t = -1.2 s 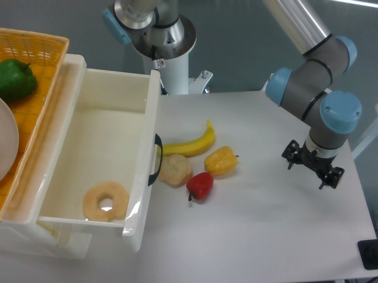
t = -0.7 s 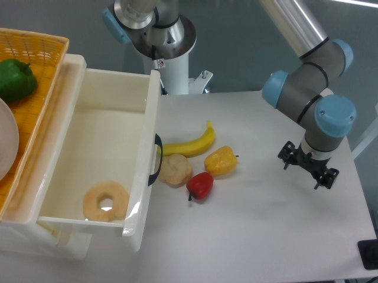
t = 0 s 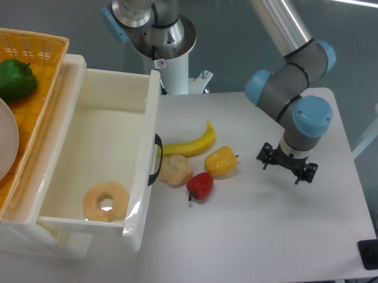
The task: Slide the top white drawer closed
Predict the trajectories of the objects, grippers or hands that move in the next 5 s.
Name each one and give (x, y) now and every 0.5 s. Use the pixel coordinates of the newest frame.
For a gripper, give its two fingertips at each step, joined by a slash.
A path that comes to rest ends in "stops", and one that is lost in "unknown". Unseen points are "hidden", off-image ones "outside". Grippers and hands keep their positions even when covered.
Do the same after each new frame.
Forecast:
white drawer with black handle: (102, 154) (102, 154) (102, 154) (102, 154) (102, 154) (100, 154) (94, 154) (83, 153) (71, 153) (59, 152) (48, 152)
tan donut: (106, 202) (106, 202) (106, 202) (106, 202) (106, 202) (104, 201) (99, 201) (88, 200) (75, 200) (64, 200) (54, 200)
gripper: (295, 179)/(266, 166) (260, 190)/(241, 184) (217, 185)/(210, 183) (194, 166)/(188, 164) (180, 167)/(173, 165) (169, 167)/(162, 165) (160, 166)/(154, 163) (150, 164)/(144, 161) (136, 161)/(129, 159) (127, 162)/(121, 159) (117, 160)/(110, 157)

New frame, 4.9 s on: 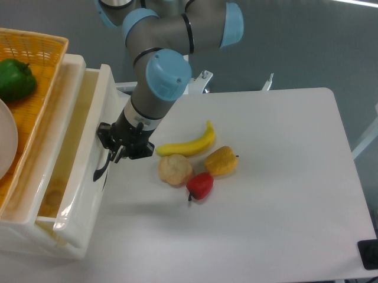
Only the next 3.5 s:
white drawer with black handle: (50, 152) (39, 151) (32, 150) (30, 150) stops
gripper: (117, 160)/(111, 157) (108, 159)/(101, 156) (100, 160)/(93, 157) (99, 163)/(91, 159) (166, 180)/(151, 176) (253, 178)/(234, 175) (309, 170)/(275, 168) (350, 154)/(316, 144)

